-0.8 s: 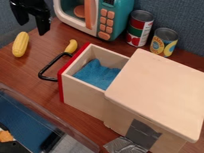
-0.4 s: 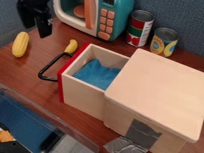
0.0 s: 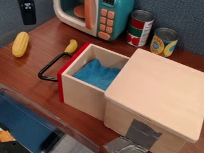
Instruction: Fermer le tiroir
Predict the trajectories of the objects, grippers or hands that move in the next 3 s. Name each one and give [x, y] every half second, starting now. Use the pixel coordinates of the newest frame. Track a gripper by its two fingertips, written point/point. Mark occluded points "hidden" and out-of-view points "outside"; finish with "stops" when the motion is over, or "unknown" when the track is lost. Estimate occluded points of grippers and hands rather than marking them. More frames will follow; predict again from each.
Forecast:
wooden drawer with red front and black handle: [92, 79] [94, 80] [96, 81] [104, 84] [116, 88] [128, 92] [136, 96]
black robot gripper: [30, 24]/[30, 17] [34, 44]/[35, 37] [37, 65]/[40, 57] [46, 75]/[49, 67] [58, 79]/[60, 71] [67, 81]/[70, 73] [70, 76]/[73, 68]

